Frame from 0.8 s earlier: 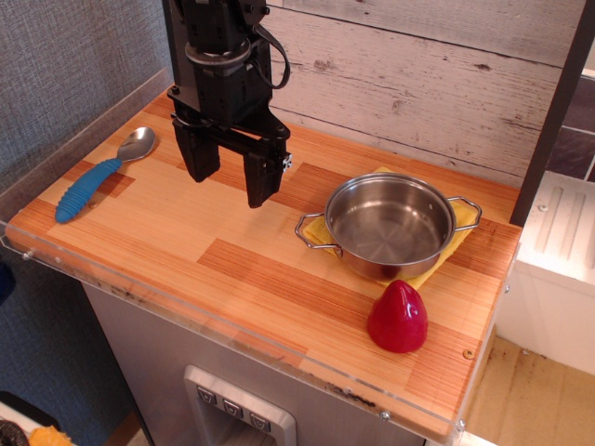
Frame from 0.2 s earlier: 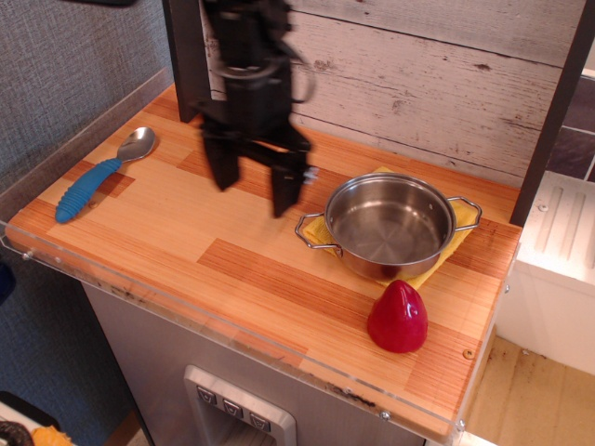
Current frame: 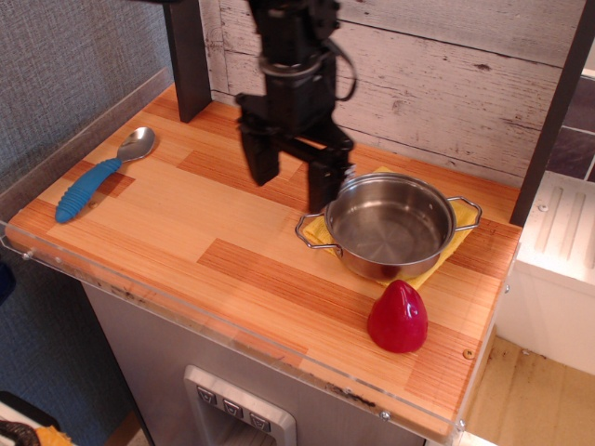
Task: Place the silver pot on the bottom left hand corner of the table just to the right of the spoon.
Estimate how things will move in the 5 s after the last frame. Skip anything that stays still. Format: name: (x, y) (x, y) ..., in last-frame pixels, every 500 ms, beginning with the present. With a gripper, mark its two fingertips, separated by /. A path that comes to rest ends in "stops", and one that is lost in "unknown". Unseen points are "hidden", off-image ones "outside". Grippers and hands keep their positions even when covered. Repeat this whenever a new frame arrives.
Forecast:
silver pot: (390, 226) (390, 226) (394, 228) (399, 230) (381, 208) (301, 168) (177, 206) (149, 222) (145, 227) stops
black robot gripper: (263, 182)/(317, 210) (319, 190)/(368, 217) (327, 206)/(356, 222) (335, 218)/(348, 225) (318, 201)/(331, 208) (242, 176)/(254, 183) (117, 206)/(129, 212) (89, 217)/(103, 224) (80, 223)/(102, 231) (73, 210)/(117, 223) (87, 186)/(146, 204)

